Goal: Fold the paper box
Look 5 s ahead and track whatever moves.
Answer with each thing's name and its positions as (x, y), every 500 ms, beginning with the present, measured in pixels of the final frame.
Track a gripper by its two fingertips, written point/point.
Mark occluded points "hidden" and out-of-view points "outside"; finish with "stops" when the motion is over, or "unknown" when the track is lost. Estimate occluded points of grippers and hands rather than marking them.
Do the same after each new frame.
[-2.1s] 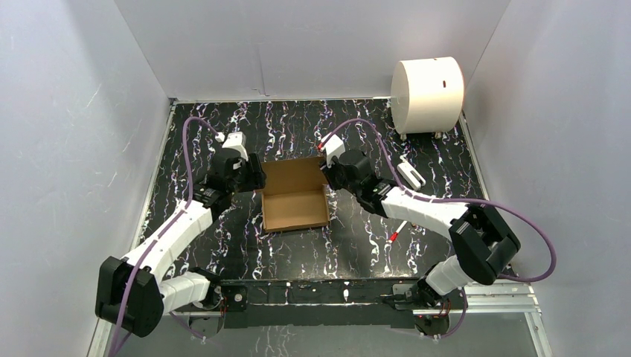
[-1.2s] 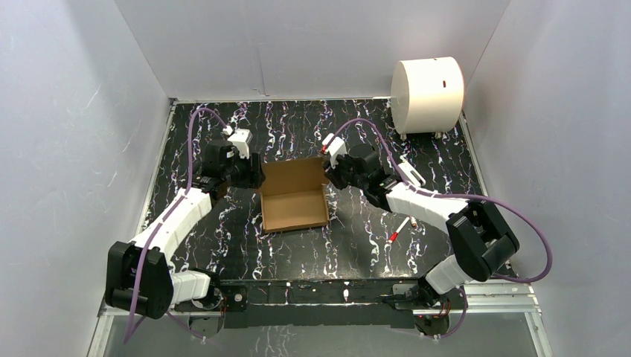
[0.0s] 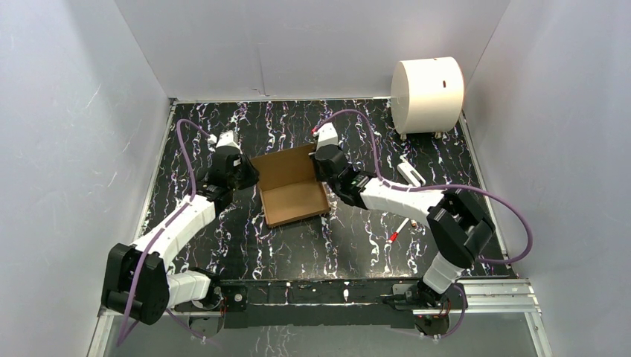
brown cardboard box: (291, 185) (295, 185) (298, 188) (298, 191) (295, 192) (297, 195) (300, 192) (300, 192) (300, 192) (300, 193) (301, 197)
robot's left gripper: (257, 172)/(258, 172) (265, 169)/(267, 168) (266, 172)/(270, 169) (268, 178)/(274, 173) (272, 190)/(279, 185) (264, 195)/(275, 189) (248, 205)/(266, 196) (239, 185)/(257, 172) (251, 173)/(267, 163) (258, 185)/(272, 176) (259, 199)/(272, 191)
robot's right gripper: (318, 162)/(318, 162) (325, 166)/(326, 166) (328, 170)/(328, 170) (329, 176)/(330, 176) (329, 189)/(330, 189) (330, 198)/(336, 197) (328, 192)/(341, 190) (356, 133)/(369, 136) (348, 125)/(361, 128) (349, 134)/(361, 137) (309, 191)/(319, 188)

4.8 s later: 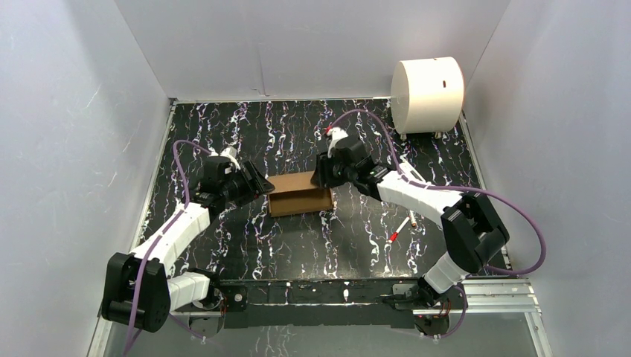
brown cardboard box: (300, 194) (304, 202) stops
robot's left gripper: (259, 195)/(272, 187) (259, 204)/(272, 197) (260, 213)/(273, 205) (262, 205)/(276, 197) (269, 209)/(282, 203) (272, 217)/(280, 213) (263, 219)/(275, 213) (264, 203)/(278, 197) (269, 207)/(280, 202) (274, 209)/(283, 206) (273, 211)/(283, 207)
robot's right gripper: (312, 179)/(322, 177) (313, 207)/(329, 201) (317, 211)/(330, 205) (322, 201)/(339, 195) (327, 213)/(343, 209) (328, 213)/(339, 210) (330, 214)/(344, 209) (308, 211)/(322, 194) (303, 226)/(312, 205) (304, 220)/(310, 204) (304, 220)/(307, 208)

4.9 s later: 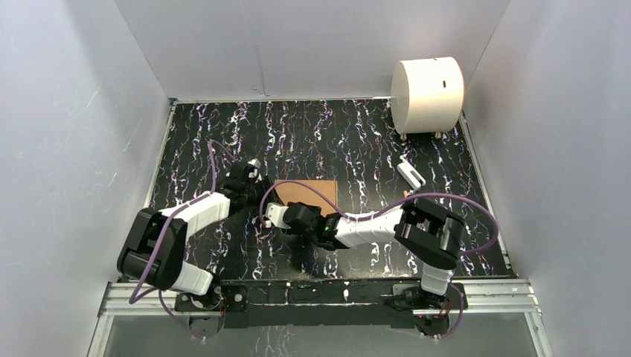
robot's left gripper: (275, 210)/(284, 206) (259, 194)/(274, 189) (253, 191)/(270, 187) (250, 192)/(267, 189) (249, 192)/(266, 189) (238, 171)/(256, 168) (225, 165)/(246, 163) (230, 174)/(251, 173) (238, 177)/(258, 179) (245, 181)/(264, 184) (252, 186)/(269, 192)
robot's right gripper: (304, 219)/(307, 207) (303, 222)/(309, 199) (306, 229)/(310, 202) (304, 219)/(306, 200) (306, 208)/(306, 208) (296, 210)/(296, 210) (300, 201)/(300, 201) (305, 196)/(305, 195) (302, 200)/(305, 183) (322, 199)/(332, 182) (337, 208)/(350, 196)

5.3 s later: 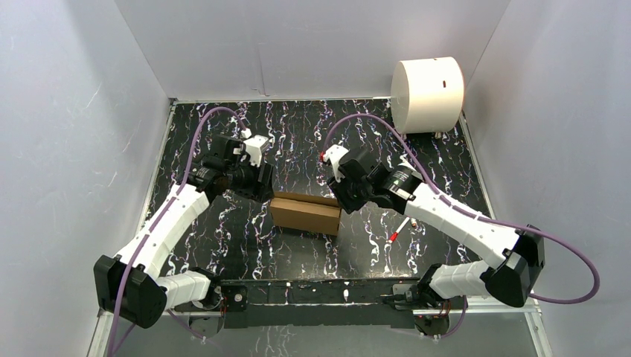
robot's left gripper: (258, 189)/(273, 195) (264, 191)/(275, 195) (272, 196)/(273, 196) (273, 194)/(273, 194) (271, 193)/(271, 193) (271, 196)/(271, 196) stops

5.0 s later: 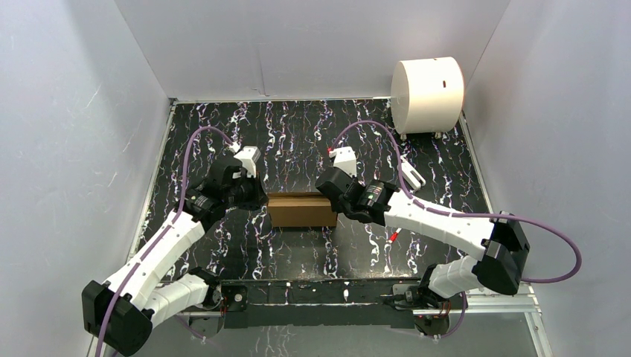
robot's left gripper: (268, 198)/(268, 198) (268, 200)/(268, 200) (268, 204)/(268, 204) (269, 203)/(269, 203) (269, 203)/(269, 203) (270, 202)/(270, 202) (266, 205)/(278, 202) (269, 212)/(276, 206) stops
robot's right gripper: (338, 198)/(338, 198) (338, 198)/(338, 198) (332, 202)/(340, 201) (324, 192)/(351, 194) (332, 191)/(351, 198) (334, 199)/(343, 203) stops

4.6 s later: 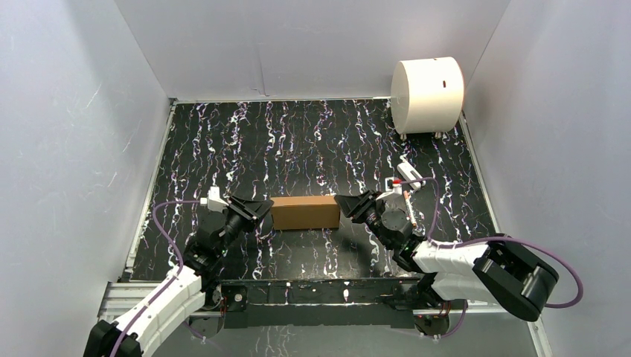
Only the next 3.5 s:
brown cardboard box: (306, 213) (303, 215) (300, 216) (298, 202) stops
robot's left gripper: (271, 207)/(273, 203) (269, 209)/(273, 204) (259, 186)/(274, 186) (275, 182)/(288, 193) (277, 174)/(293, 183) (257, 188)/(275, 186) (210, 168)/(237, 162) (185, 175)/(213, 164)
robot's right gripper: (337, 198)/(342, 199) (335, 199)/(341, 200) (330, 204)/(345, 204) (344, 191)/(368, 188) (342, 205)/(367, 196) (338, 198)/(364, 191) (398, 166)/(430, 170) (424, 170)/(459, 174)

